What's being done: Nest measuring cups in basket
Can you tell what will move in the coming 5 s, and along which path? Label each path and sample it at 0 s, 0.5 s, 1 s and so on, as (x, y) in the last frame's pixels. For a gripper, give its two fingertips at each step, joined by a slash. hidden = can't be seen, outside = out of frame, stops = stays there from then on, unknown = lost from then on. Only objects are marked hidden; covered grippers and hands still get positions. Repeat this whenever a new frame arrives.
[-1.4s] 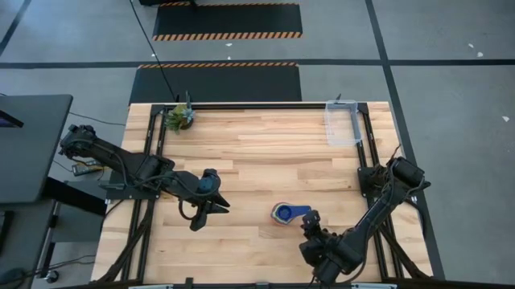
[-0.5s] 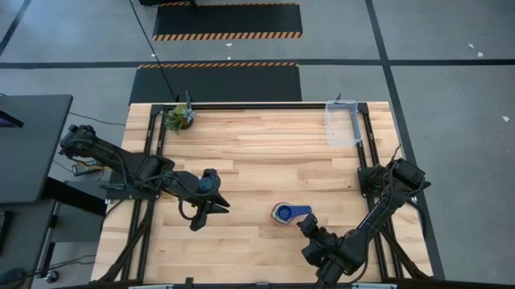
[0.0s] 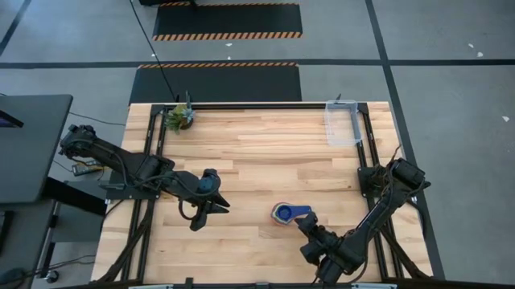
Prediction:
robot's right gripper: (299, 226)/(295, 219) (296, 224)/(292, 217) (295, 222)/(289, 215) (294, 221)/(288, 215) (298, 221)/(289, 213) (297, 220)/(287, 212) (297, 222)/(287, 214) (297, 221)/(287, 213) (296, 218)/(286, 212) (291, 217)/(287, 213) (291, 217)/(285, 213)

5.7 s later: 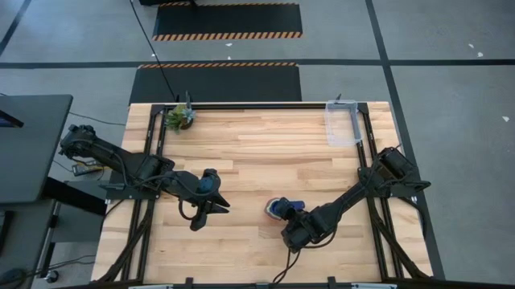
nested colorful measuring cups: (282, 209) (282, 209) (283, 209) (284, 209) (285, 208) (286, 208) (290, 197) (294, 187) (296, 180) (298, 177) (299, 173)
robot's left gripper: (230, 207)/(229, 212) (230, 207)/(229, 212) (230, 207)/(229, 212) (230, 207)/(229, 212) (230, 207)/(229, 212) (230, 207)/(229, 212) (230, 207)/(229, 212) (233, 207)/(232, 212) (234, 206)/(233, 211) (230, 195)/(231, 200) (231, 190)/(232, 194)
robot's right gripper: (286, 215)/(282, 211) (286, 215)/(282, 212) (287, 217)/(283, 214) (288, 213)/(283, 209) (289, 213)/(285, 209) (289, 215)/(285, 211) (289, 209)/(286, 204) (295, 197)/(293, 192) (304, 188)/(302, 183) (305, 185)/(304, 180) (305, 176)/(304, 171)

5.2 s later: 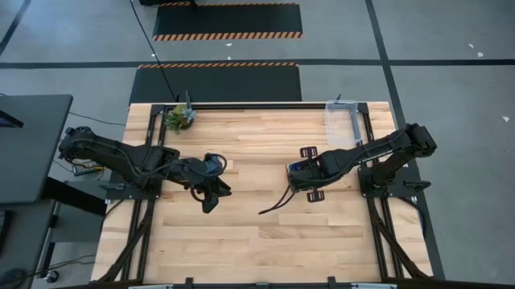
robot's left gripper: (231, 190)/(232, 194) (230, 190)/(231, 194) (230, 190)/(231, 194) (233, 190)/(233, 194) (234, 189)/(234, 193) (233, 167)/(235, 171) stops
robot's right gripper: (304, 175)/(304, 172) (305, 182)/(304, 179) (301, 188)/(300, 178) (306, 196)/(303, 183) (306, 196)/(303, 184) (304, 190)/(301, 177) (300, 185)/(298, 173) (299, 189)/(298, 176) (299, 198)/(299, 185) (297, 195)/(297, 180) (301, 195)/(299, 174)

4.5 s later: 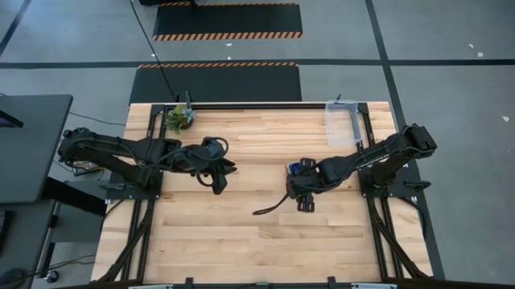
robot's right gripper: (297, 195)/(297, 180) (301, 195)/(299, 174) (301, 188)/(298, 169) (300, 183)/(297, 165) (300, 188)/(295, 170) (299, 181)/(296, 163) (299, 181)/(296, 164) (298, 181)/(296, 168) stops

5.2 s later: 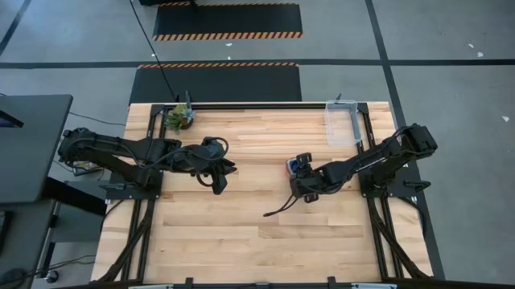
robot's right gripper: (298, 178)/(297, 172) (298, 175)/(297, 169) (297, 176)/(296, 170) (296, 176)/(295, 170) (296, 176)/(295, 170) (296, 173)/(295, 167) (296, 168)/(295, 163) (296, 168)/(296, 163) (297, 169)/(295, 159) (305, 176)/(303, 166) (306, 182)/(303, 172)

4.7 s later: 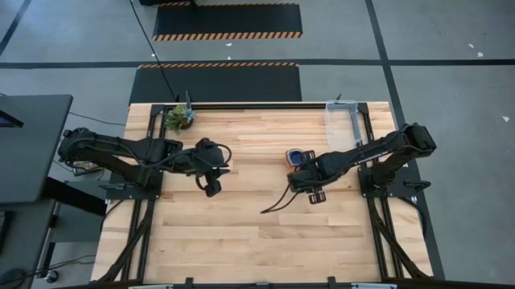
robot's right gripper: (306, 183)/(304, 172) (306, 182)/(303, 172) (307, 184)/(303, 174) (306, 184)/(302, 174) (303, 182)/(300, 172) (298, 180)/(296, 170) (303, 178)/(300, 162) (304, 174)/(300, 157) (301, 168)/(299, 151) (300, 170)/(299, 153) (298, 174)/(297, 156)

